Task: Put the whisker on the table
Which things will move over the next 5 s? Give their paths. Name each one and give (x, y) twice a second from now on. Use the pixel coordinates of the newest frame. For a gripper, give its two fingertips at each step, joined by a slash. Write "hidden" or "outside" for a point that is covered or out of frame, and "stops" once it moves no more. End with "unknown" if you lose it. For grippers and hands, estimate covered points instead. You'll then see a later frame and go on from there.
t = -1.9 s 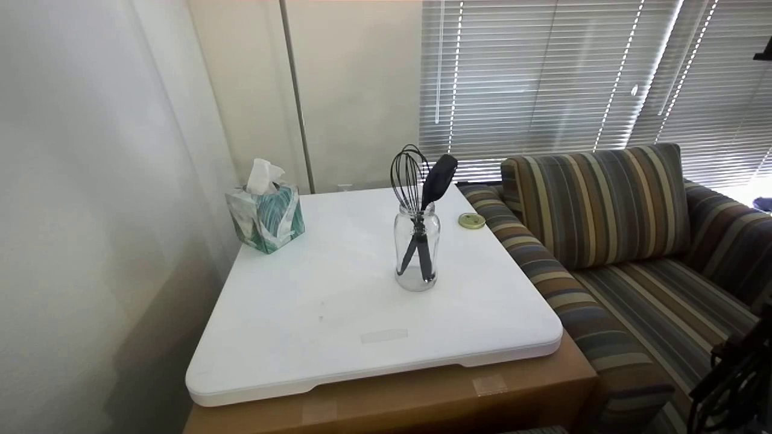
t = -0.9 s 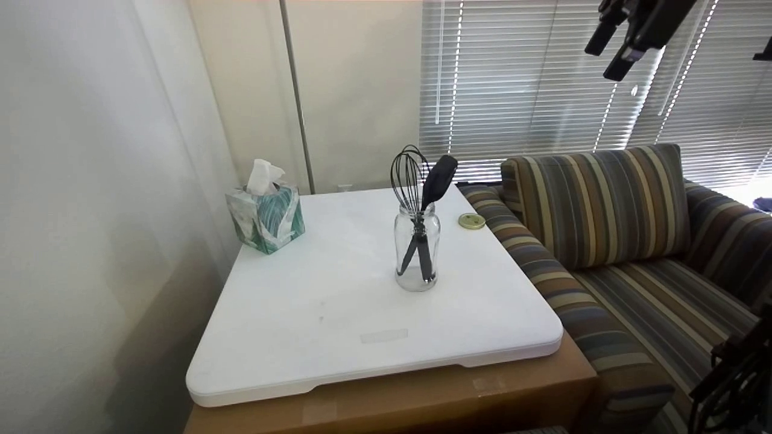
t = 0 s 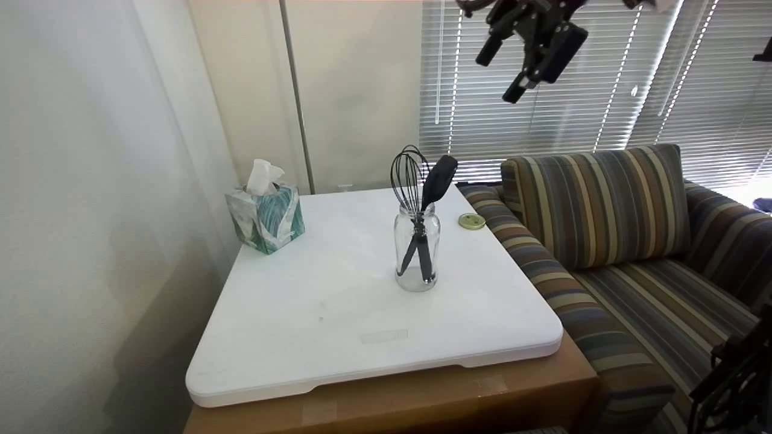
black wire whisk: (415, 211) (415, 211) (415, 211) (415, 211) (415, 211) (415, 211) (415, 211) (415, 208) (410, 186) (406, 164) (402, 133)
gripper: (480, 65)/(506, 99) (398, 76)/(429, 110) (401, 113)/(429, 139) (397, 124)/(426, 148) (399, 127)/(429, 148) (410, 146)/(431, 158) (420, 158)/(427, 161) (424, 160)/(425, 160) (420, 152)/(421, 152) (413, 119)/(413, 120) (407, 69)/(408, 69)

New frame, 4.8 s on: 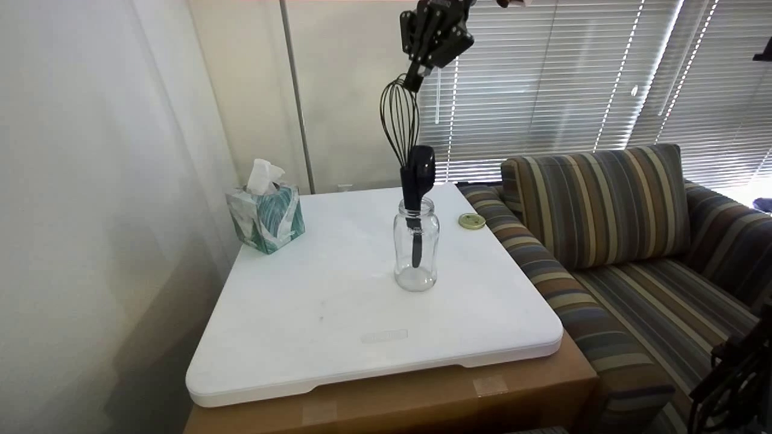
black wire whisk: (403, 151) (400, 107) (402, 75) (441, 122) (480, 170) (509, 211) (488, 237) (473, 257) (478, 259) (492, 255) (503, 251)
gripper: (410, 90)/(411, 91) (403, 34)/(404, 34) outside outside (513, 118)/(514, 119) (507, 172)/(508, 172) (487, 209)/(488, 209) (457, 233)/(458, 233) (462, 240)/(463, 240) (492, 226)/(493, 226) (493, 234)/(494, 234)

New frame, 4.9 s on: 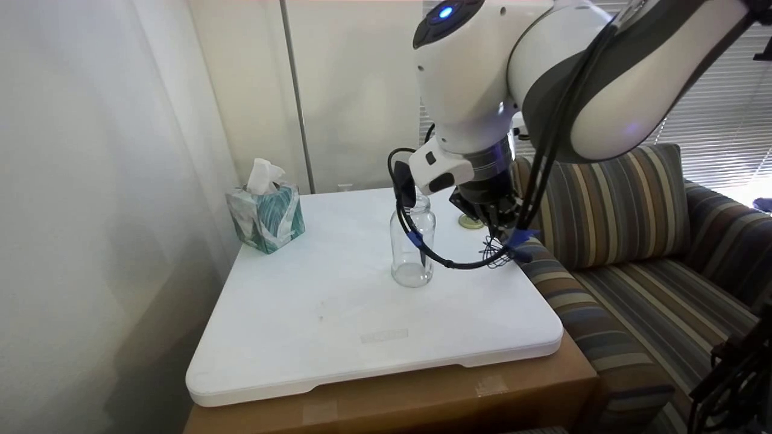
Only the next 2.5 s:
black wire whisk: (504, 251) (494, 258) (491, 281) stops
gripper: (496, 234)/(497, 234) (476, 234)/(477, 234) (452, 233)/(475, 241) (419, 203)/(460, 227) (414, 120)/(455, 147) (423, 57)/(466, 84)

